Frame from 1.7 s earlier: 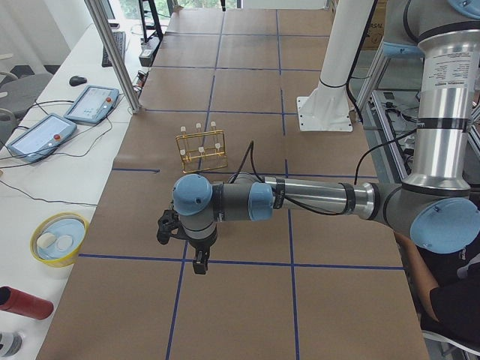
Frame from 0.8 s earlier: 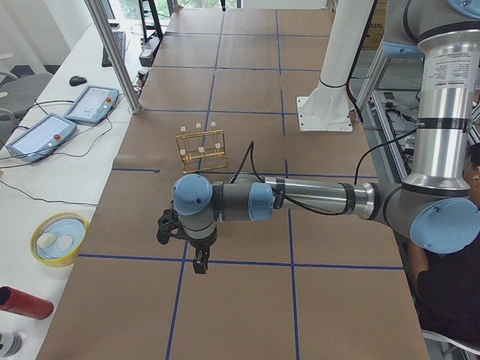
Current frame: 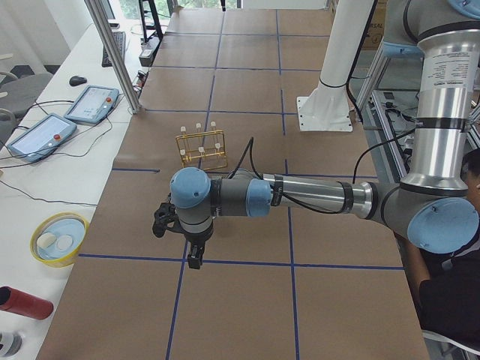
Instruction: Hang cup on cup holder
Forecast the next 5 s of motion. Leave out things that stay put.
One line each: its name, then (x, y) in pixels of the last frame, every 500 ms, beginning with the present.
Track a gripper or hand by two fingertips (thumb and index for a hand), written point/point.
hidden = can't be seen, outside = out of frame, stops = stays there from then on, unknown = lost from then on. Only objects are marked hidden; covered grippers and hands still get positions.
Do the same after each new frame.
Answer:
robot's left gripper: (199, 263)/(206, 235) (186, 247)/(194, 220) (174, 224)/(183, 198) (174, 191)/(182, 169) (187, 178)/(191, 157) (206, 184)/(206, 163) (216, 200)/(213, 180) (219, 210)/(217, 191) (218, 212)/(216, 194) (217, 215)/(215, 197) (215, 218)/(213, 201)

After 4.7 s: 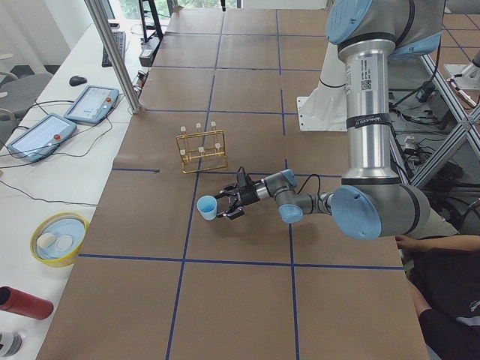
light blue cup: (207, 208) (207, 208) (207, 208) (206, 208) (206, 208) (206, 208) (206, 207) (205, 197) (203, 181) (205, 170) (204, 160)
robot's left gripper: (217, 216)/(215, 199) (212, 218)/(209, 201) (206, 220)/(203, 202) (205, 221)/(203, 203) (205, 221)/(203, 203) (205, 221)/(203, 203) (204, 219)/(203, 205) (202, 212)/(201, 199) (199, 193)/(199, 181) (200, 181)/(202, 171) (199, 170)/(202, 166)

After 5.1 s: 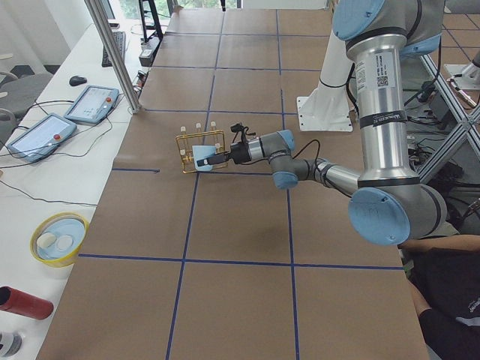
light blue cup: (203, 157) (203, 151) (202, 144) (205, 140) (212, 141) (217, 144) (217, 144) (217, 145) (217, 145) (217, 148) (218, 150)
robot's left gripper: (197, 165)/(201, 163) (192, 147)/(196, 157) (192, 137)/(194, 154) (199, 130)/(200, 149) (206, 135)/(207, 152) (211, 137)/(211, 153) stops

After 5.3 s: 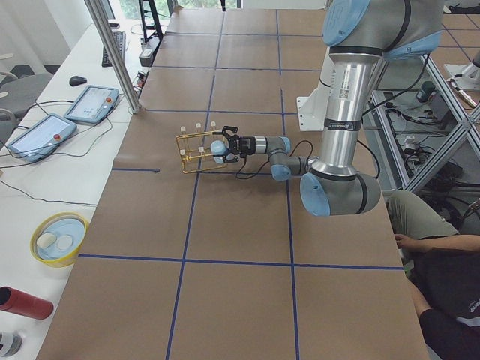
robot's left gripper: (211, 136)/(212, 154) (212, 135)/(213, 155) (214, 134)/(214, 156) (216, 133)/(216, 156) (219, 132)/(217, 154) (218, 140)/(219, 151) (221, 148)/(229, 143) (227, 145)/(238, 132) (224, 154)/(238, 140) (225, 176)/(237, 158) (220, 204)/(230, 183)

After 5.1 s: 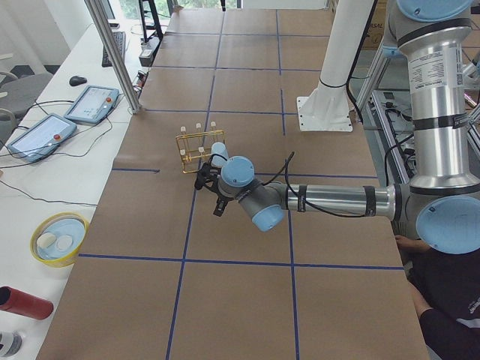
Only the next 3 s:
person's hand: (395, 236)/(396, 243) outside outside outside (401, 249)/(401, 255) (401, 243)/(400, 248) (401, 236)/(398, 240)
robot's left gripper: (218, 209)/(227, 188) (180, 230)/(196, 210) (171, 254)/(187, 230) (202, 274)/(212, 247) (203, 267)/(212, 240) (203, 267)/(212, 239) (207, 272)/(216, 244)

